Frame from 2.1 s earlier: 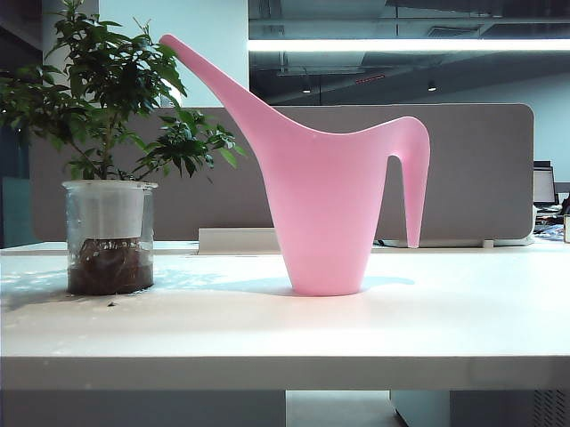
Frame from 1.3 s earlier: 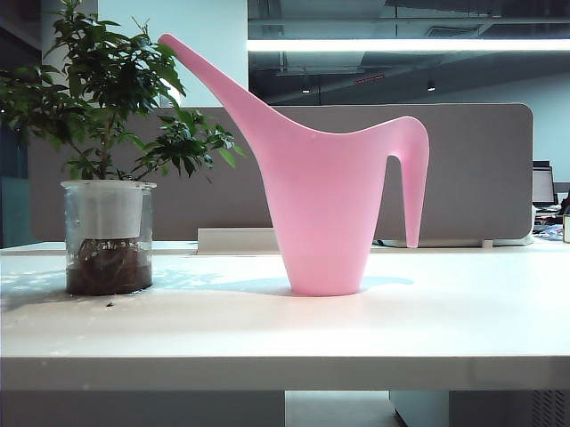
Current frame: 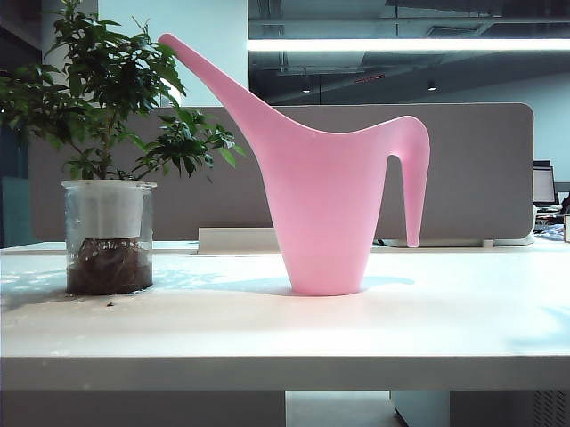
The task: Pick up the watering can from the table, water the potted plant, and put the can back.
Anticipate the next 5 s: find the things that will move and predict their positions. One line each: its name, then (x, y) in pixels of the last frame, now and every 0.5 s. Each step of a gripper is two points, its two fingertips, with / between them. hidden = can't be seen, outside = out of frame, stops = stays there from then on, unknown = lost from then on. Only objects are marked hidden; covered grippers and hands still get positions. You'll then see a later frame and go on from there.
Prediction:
pink watering can: (318, 180) (318, 180) (318, 180) (319, 179) (324, 177) (335, 50) (336, 0) (326, 0) (311, 0) (313, 0) (315, 0)
robot's right gripper: outside (471, 113)/(480, 114) (420, 177)/(458, 181) (400, 186)/(436, 189) (394, 172)/(407, 173) outside outside outside outside outside outside

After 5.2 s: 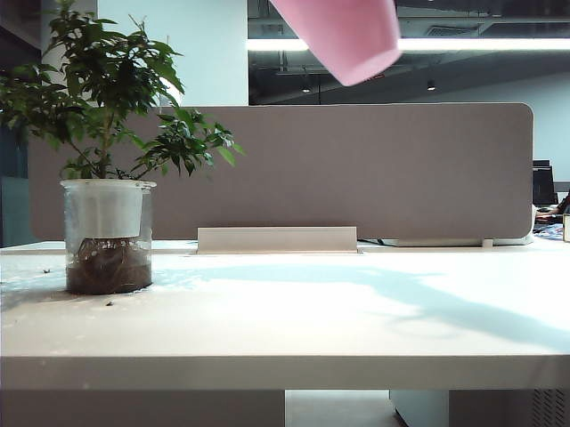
pink watering can: (316, 0) (304, 16) (325, 72) (361, 133) (365, 160) (362, 177) (354, 178) stops
robot's right gripper: outside outside (392, 58)/(407, 60) (442, 120)/(458, 121) (433, 167)/(448, 168) (437, 173)/(452, 174) (426, 172)/(459, 175) (454, 153)/(484, 156) (529, 111)/(529, 111) (563, 119)/(564, 119) outside

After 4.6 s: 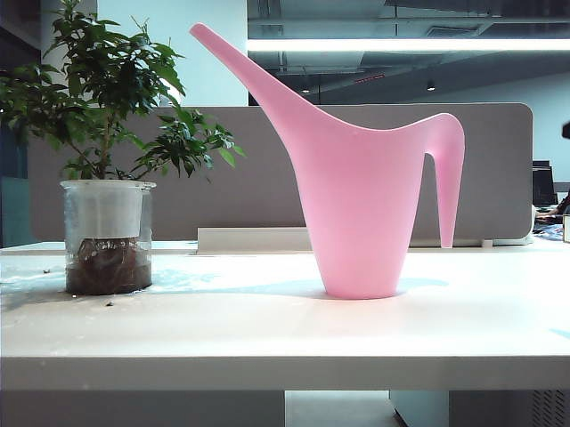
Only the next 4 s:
robot's right gripper: (567, 125)/(568, 125) outside outside outside outside outside outside outside outside

